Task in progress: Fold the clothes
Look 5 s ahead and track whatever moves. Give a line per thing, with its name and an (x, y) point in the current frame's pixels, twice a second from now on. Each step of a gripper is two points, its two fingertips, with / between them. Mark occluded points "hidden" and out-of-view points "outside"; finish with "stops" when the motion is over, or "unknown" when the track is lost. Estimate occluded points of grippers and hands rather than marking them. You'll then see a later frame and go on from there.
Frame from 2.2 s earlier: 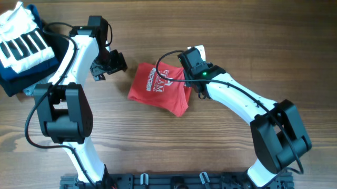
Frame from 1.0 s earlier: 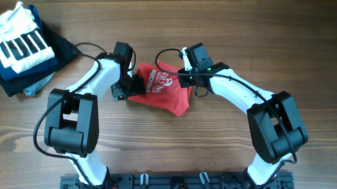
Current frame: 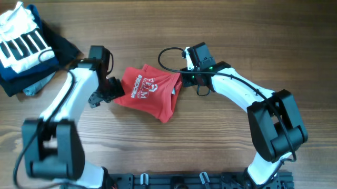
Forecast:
folded red t-shirt with white logo: (150, 92) (150, 92) (150, 92) (149, 92) (149, 91) (149, 91) (149, 91) (142, 90) (136, 89) stops
robot's left gripper: (100, 102)/(118, 94) (102, 84)/(119, 75) (118, 83)/(129, 78) (123, 80)/(135, 75) (127, 71)/(142, 65) (132, 73)/(143, 68) (133, 73)/(145, 68) (129, 73)/(142, 66) (98, 63)/(116, 56) (95, 60)/(112, 53) (100, 77)/(116, 69)
robot's right gripper: (184, 77)/(186, 77) (188, 70)/(190, 70) (180, 67)/(180, 67) (174, 82)/(174, 82) (177, 80)/(177, 80) (177, 80)/(177, 80) (177, 80)/(177, 80) (177, 81)/(177, 81) (181, 81)/(181, 81) (169, 100)/(169, 100) (158, 113)/(158, 113)

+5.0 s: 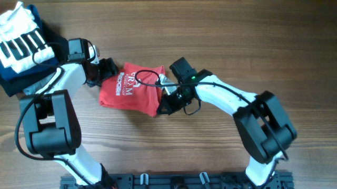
folded red t-shirt with white logo: (133, 89) (133, 98) (134, 106) (134, 106) (134, 106) (136, 108) (132, 100) (108, 64) (67, 36) (32, 38) (22, 39)
robot's left gripper: (100, 77)/(116, 69) (101, 103)/(111, 97) (98, 118)/(108, 112) (86, 77)/(107, 66) (113, 81)/(131, 77) (130, 88)/(139, 87) (138, 92)/(139, 92) (96, 34)/(96, 34) (48, 12)/(48, 12) outside outside
robot's right gripper: (158, 113)/(158, 113) (156, 106)/(156, 106) (175, 93)/(175, 93) (181, 84)/(182, 84) (182, 85)/(185, 85) (183, 85)/(186, 85) (185, 86)/(188, 85) (200, 74)/(203, 74) (204, 76)/(207, 76) (205, 78)/(208, 78) (206, 80)/(208, 80)

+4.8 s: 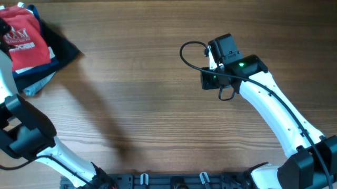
robot's left gripper: outside outside outside/(25, 3) (103, 37)/(130, 32) (104, 80)/(131, 76) (101, 92)/(129, 88) (86, 90)/(119, 87) stops
robot's right gripper: (206, 80)/(208, 80) (206, 80)/(209, 80) (189, 70)/(214, 69) (185, 55)/(210, 53) (198, 74)/(224, 76) (193, 96)/(221, 96) (193, 63)/(220, 56) (193, 63)/(220, 55) (193, 58)/(221, 46) (231, 45)/(264, 34) (249, 68)/(288, 53)

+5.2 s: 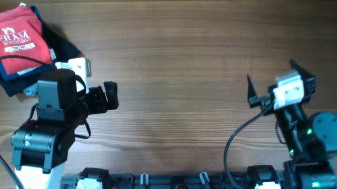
robot's left gripper: (87, 91)/(119, 88) (87, 91)/(119, 88) (87, 91)/(120, 88) (87, 91)/(120, 88) (87, 91)/(119, 88) (87, 91)/(119, 88) (85, 98)/(117, 94) (79, 124)/(109, 118) (81, 107)/(110, 105) (89, 101)/(118, 104) (90, 101)/(119, 104)
robot's right gripper: (249, 75)/(288, 61) (237, 94)/(272, 83) (234, 97)/(267, 89) (233, 100)/(263, 94) (240, 97)/(269, 95) stops

